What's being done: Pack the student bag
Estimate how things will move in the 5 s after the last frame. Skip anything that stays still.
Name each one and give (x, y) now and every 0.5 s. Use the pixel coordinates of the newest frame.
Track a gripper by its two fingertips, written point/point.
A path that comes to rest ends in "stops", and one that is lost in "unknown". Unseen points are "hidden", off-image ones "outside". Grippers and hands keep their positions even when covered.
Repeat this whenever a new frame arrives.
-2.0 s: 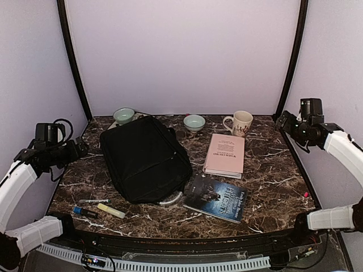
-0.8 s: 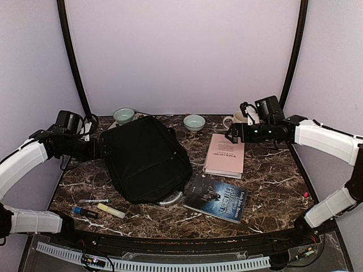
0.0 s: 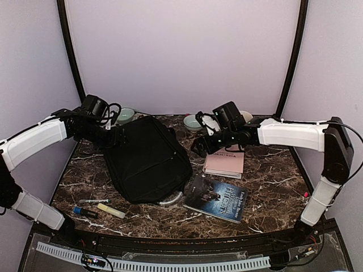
robot's left gripper: (116, 148)/(131, 145) (113, 149)/(128, 145) (113, 150)/(127, 147) (115, 149)/(129, 146) (126, 142)/(140, 138) (139, 139)/(152, 134) (150, 141)/(162, 136) (167, 144)/(180, 141) (172, 156)/(183, 156) (169, 155)/(177, 156) (174, 155)/(177, 156)
robot's right gripper: (191, 149)/(207, 141) (186, 155)/(200, 145) (182, 159)/(197, 148) (176, 158)/(190, 150) (172, 162)/(184, 157) (169, 162)/(181, 158) (169, 163)/(177, 160) (179, 167)/(188, 163) (191, 170)/(200, 166) (195, 174)/(204, 170) (198, 175)/(207, 170)

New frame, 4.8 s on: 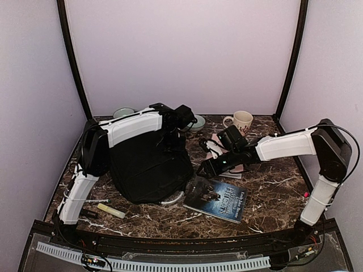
black backpack: (147, 160) (147, 160) (148, 162) (151, 164) (151, 164) (151, 164) stops
robot's left gripper: (172, 155)/(177, 156) (175, 155)/(175, 155) (175, 158)/(175, 158) (176, 156)/(176, 156) (175, 156)/(175, 156) (176, 153)/(176, 153) (175, 151)/(175, 151) (175, 151)/(175, 151) (175, 151)/(175, 151) (167, 156)/(167, 156) (155, 161)/(155, 161)
robot's right gripper: (197, 174)/(207, 170) (200, 174)/(210, 170) (201, 174)/(211, 169) (196, 153)/(208, 150) (195, 146)/(206, 143) (189, 145)/(199, 144) (186, 148)/(196, 149) (181, 150)/(188, 153) (182, 150)/(183, 151) (183, 152)/(184, 152) (185, 153)/(185, 153)

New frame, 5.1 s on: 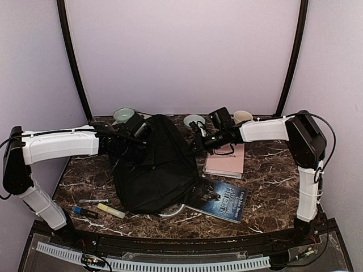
robot's left gripper: (152, 162)/(152, 162) (145, 166)/(145, 166) (139, 171)/(139, 171) (135, 176)/(135, 176) (131, 183)/(131, 183) (129, 188)/(129, 188) (114, 193)/(128, 190) (97, 202)/(114, 197) (100, 215)/(113, 206) (107, 220)/(116, 211) (110, 215)/(114, 211)
robot's right gripper: (185, 153)/(186, 153) (187, 153)/(188, 153) (188, 153)/(189, 153) (189, 156)/(190, 157) (189, 159)/(190, 159) (189, 159)/(190, 159) (192, 157)/(195, 157) (195, 150)/(204, 150) (201, 154)/(211, 153) (203, 156)/(213, 155) (205, 154)/(214, 153)

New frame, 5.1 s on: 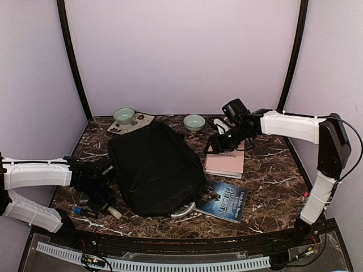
yellow highlighter: (110, 209) (116, 184) (141, 153) (158, 129) (164, 119) (165, 119) (167, 121) (182, 122) (209, 126) (222, 134) (226, 137)
robot's left gripper: (110, 212)/(114, 208) (118, 188)/(120, 182) (144, 156)/(145, 151) (162, 133)/(163, 127) (169, 123)/(169, 116) (171, 123)/(171, 117) (171, 124)/(171, 118) (158, 136)/(165, 122) (149, 152)/(163, 153) (159, 170)/(170, 181) (153, 168)/(163, 179)
robot's right gripper: (205, 152)/(214, 151) (195, 140)/(211, 138) (181, 137)/(194, 134) (180, 132)/(192, 132) (171, 133)/(181, 132) (170, 123)/(177, 122) (173, 123)/(175, 123) (182, 127)/(184, 126) (215, 132)/(218, 131) (226, 137)/(228, 137) (229, 139)/(231, 138)

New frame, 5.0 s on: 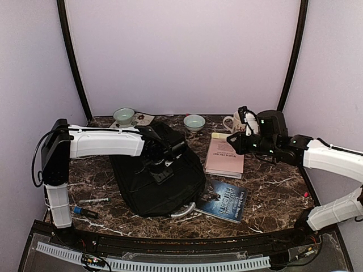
black backpack: (157, 169) (156, 168) (157, 163) (168, 155) (174, 155) (178, 155) (175, 156) (179, 157) (184, 158) (184, 158) (183, 163)
yellow highlighter: (226, 137) (225, 140) (225, 141) (226, 139) (217, 138) (208, 138) (204, 143) (203, 150) (194, 147) (186, 151) hidden
robot's left gripper: (153, 168)/(163, 179) (151, 170)/(159, 181) (155, 169)/(155, 169) (166, 151)/(166, 151) (175, 144)/(175, 144) (183, 145)/(183, 145) (180, 143)/(180, 143) (186, 144)/(186, 144) (193, 144)/(193, 144) (194, 146)/(194, 146) (194, 164)/(197, 164)
robot's right gripper: (229, 139)/(231, 138) (227, 142)/(230, 142) (228, 142)/(230, 142) (229, 140)/(231, 140) (227, 135)/(229, 134) (212, 141)/(214, 141) (210, 146)/(212, 145) (208, 153)/(211, 152) (195, 146)/(202, 145) (200, 143)/(210, 141) (214, 156)/(224, 152)

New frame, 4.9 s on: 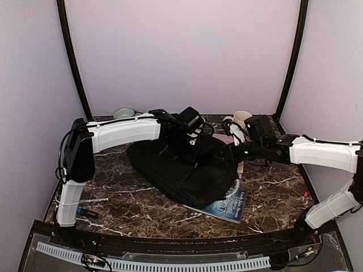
white pen with green tip: (95, 201) (95, 201) (95, 201) (95, 201) (95, 201) (95, 201) (95, 201) (106, 181) (125, 159) (144, 147) (163, 135)
robot's left gripper: (195, 164)/(195, 164) (185, 153)/(199, 155) (115, 163)/(141, 161) (89, 198)/(105, 183) (92, 206)/(99, 191) (95, 208)/(97, 198) (98, 202)/(99, 200) (109, 183)/(110, 181) (129, 160)/(130, 159) (152, 142)/(153, 140) (170, 138)/(171, 136)
robot's right gripper: (213, 156)/(223, 151) (214, 155)/(224, 151) (214, 154)/(225, 150) (213, 151)/(224, 148) (216, 151)/(227, 148) (218, 152)/(229, 148) (221, 151)/(232, 147) (214, 149)/(225, 145) (203, 139)/(212, 137) (189, 141)/(198, 138) (178, 135)/(186, 132)

